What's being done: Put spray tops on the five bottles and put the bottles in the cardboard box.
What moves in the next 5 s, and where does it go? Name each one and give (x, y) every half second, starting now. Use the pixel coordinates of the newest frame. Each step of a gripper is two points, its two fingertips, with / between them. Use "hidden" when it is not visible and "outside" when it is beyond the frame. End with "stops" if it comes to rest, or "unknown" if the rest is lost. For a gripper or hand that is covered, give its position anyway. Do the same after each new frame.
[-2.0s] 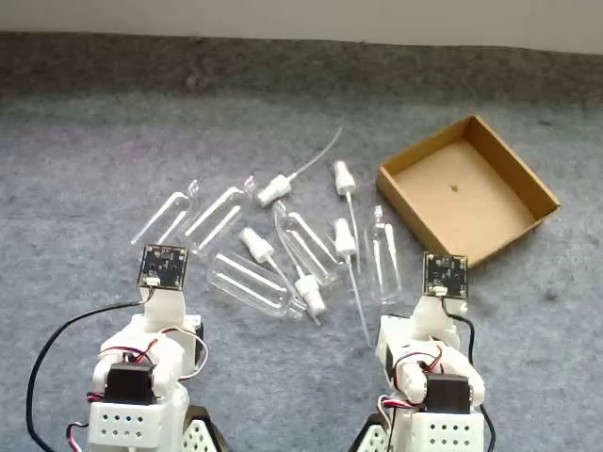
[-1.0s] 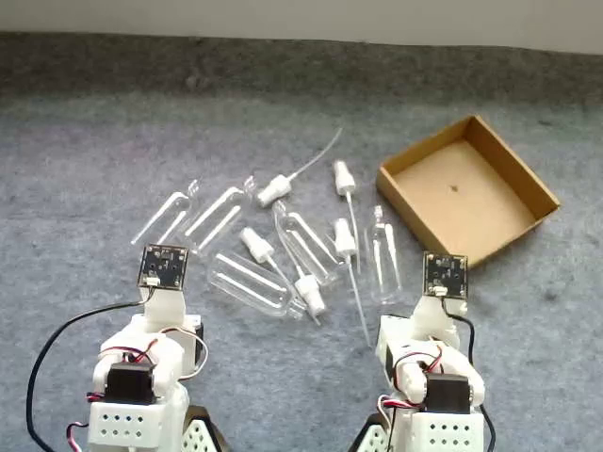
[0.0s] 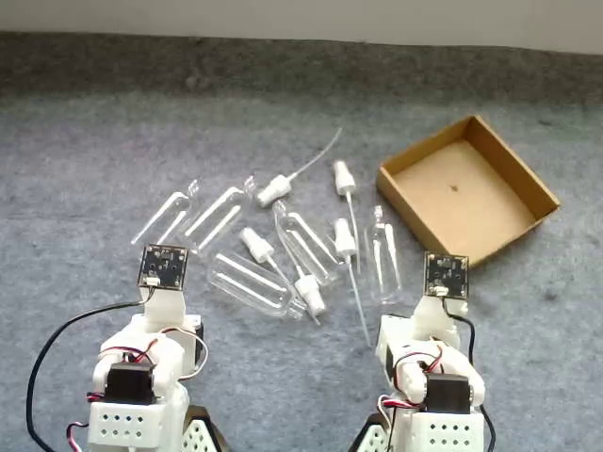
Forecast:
right gripper: (407, 322)/(420, 322) (401, 294)/(417, 298) (434, 268)/(446, 270) (454, 273)/(467, 274) (441, 275)/(462, 272) (427, 278)/(457, 271) (408, 276)/(443, 265) (378, 265)/(417, 252) (368, 264)/(406, 250) (369, 254)/(404, 240) (382, 253)/(418, 241)

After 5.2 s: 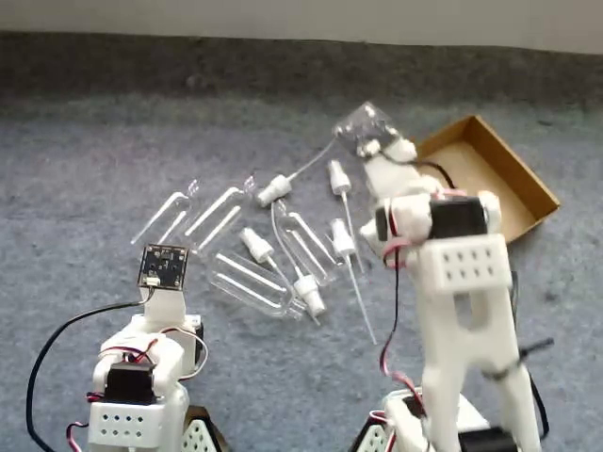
left gripper: (173, 320)/(187, 320) (173, 320)/(187, 320) (173, 320)/(187, 320) (143, 310)/(156, 307) (105, 296)/(117, 291) (109, 290)/(122, 287) (124, 286)/(138, 286) (194, 257)/(222, 258) (218, 246)/(267, 238) (231, 249)/(274, 234) (234, 258)/(271, 245)
right gripper: (391, 259)/(428, 247) (379, 278)/(426, 267) (373, 277)/(422, 266) (371, 277)/(419, 266) (369, 278)/(415, 267) (368, 276)/(414, 266) stops

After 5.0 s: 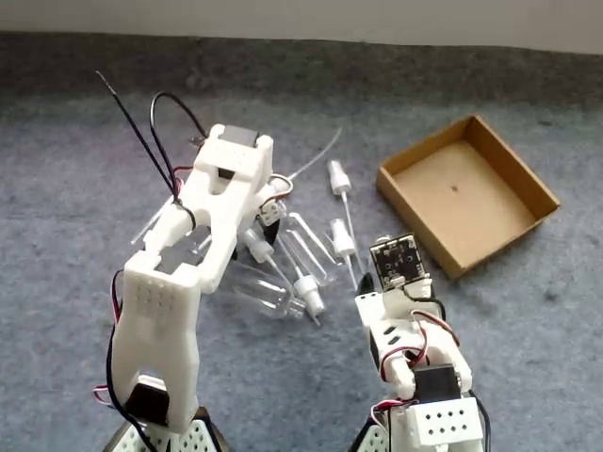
clear plastic bottle: (395, 274) (395, 274) (395, 274) (395, 274) (395, 274) (395, 274) (395, 274) (395, 274) (395, 274) (387, 274) (380, 274)
white spray top with tube: (267, 257) (272, 259) (272, 254) (272, 227) (269, 233) (269, 233) (269, 233) (266, 234) (260, 236) (255, 218) (251, 201)
left gripper: (234, 258)/(271, 245) (253, 248)/(270, 239) (254, 236)/(272, 231) (253, 202)/(276, 198) (246, 219)/(280, 218) (239, 222)/(294, 213) (233, 227)/(286, 213) (236, 232)/(277, 221) (242, 232)/(265, 225) (239, 210)/(263, 206) (236, 189)/(262, 187)
right gripper: (367, 273)/(413, 264) (367, 273)/(413, 264) (367, 273)/(413, 264) (367, 273)/(413, 264) (367, 273)/(413, 264) (367, 273)/(413, 264) (367, 273)/(413, 264) (367, 273)/(413, 264) (367, 273)/(413, 264) (360, 275)/(406, 264) (354, 278)/(399, 264)

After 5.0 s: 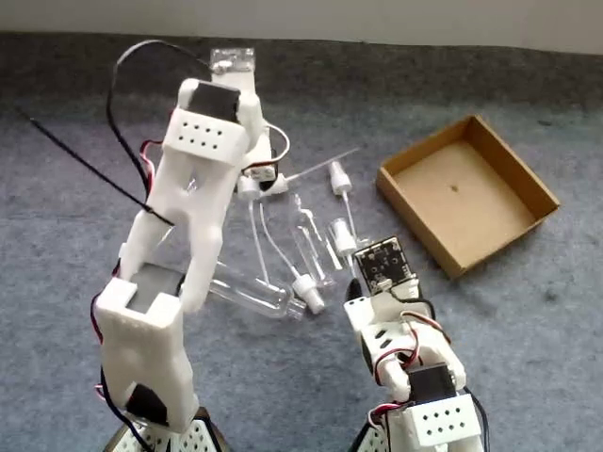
clear plastic bottle: (380, 274) (354, 269) (330, 253) (330, 251) (330, 249) (331, 250) (332, 256) (341, 265) (344, 270) stops
white spray top with tube: (251, 201) (223, 201) (220, 169) (257, 153) (294, 137) (318, 160) (321, 192) (331, 207) (333, 213) (323, 216) (321, 219)
left gripper: (236, 189)/(262, 187) (208, 174)/(236, 176) (201, 149)/(239, 151) (241, 130)/(279, 134) (282, 110)/(319, 117) (306, 135)/(342, 146) (311, 167)/(345, 181) (324, 185)/(356, 200) (325, 194)/(357, 207) (312, 196)/(346, 208) (307, 200)/(342, 210)
right gripper: (354, 278)/(399, 264) (330, 274)/(373, 253) (301, 245)/(344, 218) (300, 243)/(344, 218) (300, 242)/(345, 218) (303, 248)/(348, 222) (305, 257)/(348, 228) (314, 266)/(358, 241) (319, 271)/(364, 250) stops

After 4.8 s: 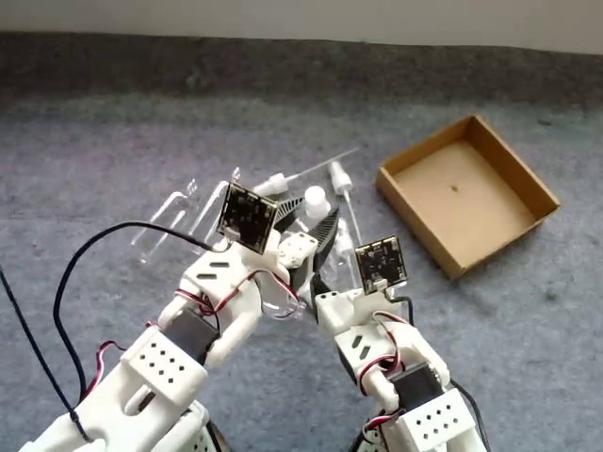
clear plastic bottle: (340, 271) (344, 272) (343, 273) (342, 274) (342, 275) (342, 276) (343, 275) (344, 275) hidden hidden (437, 290)
white spray top with tube: (318, 218) (326, 220) (328, 227) (330, 224) (333, 225) (334, 229) (335, 229) (337, 227) (344, 216) (351, 205) (351, 205)
white spray top with tube: (345, 193) (345, 193) (345, 193) (345, 193) (345, 193) (345, 193) (345, 193) (346, 193) (352, 191) (358, 190) (358, 190)
left gripper: (304, 198)/(339, 208) (311, 202)/(346, 213) (312, 209)/(347, 220) (313, 204)/(350, 215) (315, 205)/(352, 217) (307, 211)/(347, 225) (292, 213)/(339, 230) (272, 220)/(325, 238) (233, 245)/(285, 256) (194, 270)/(244, 274) (186, 274)/(235, 275)
right gripper: (316, 273)/(361, 252) (320, 274)/(364, 253) (322, 276)/(364, 254) (323, 275)/(364, 254) (324, 274)/(364, 254) (324, 273)/(364, 253) (324, 270)/(364, 252) (328, 265)/(370, 248) (350, 248)/(394, 236) (372, 232)/(419, 224) (402, 234)/(445, 227)

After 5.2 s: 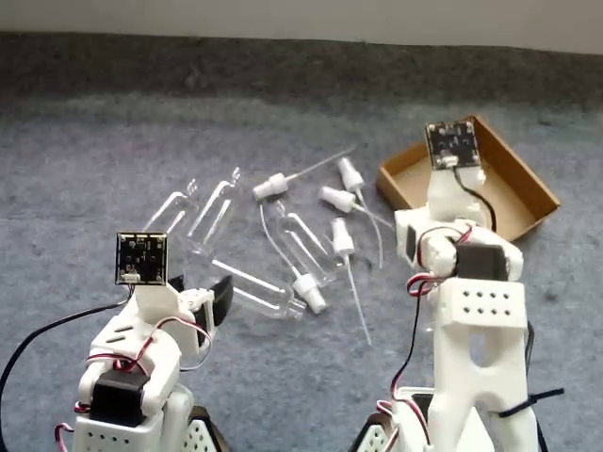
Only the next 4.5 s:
clear plastic bottle: (437, 290) (432, 278) hidden hidden hidden hidden hidden hidden hidden (414, 293)
left gripper: (183, 275)/(231, 275) (183, 275)/(203, 276) stops
right gripper: (415, 235)/(456, 229) (414, 250)/(453, 241) (404, 272)/(448, 258) (395, 282)/(437, 264) (397, 283)/(439, 266) (402, 292)/(443, 277) (407, 301)/(447, 288) (410, 312)/(449, 298) (405, 304)/(441, 290) (397, 295)/(432, 282)

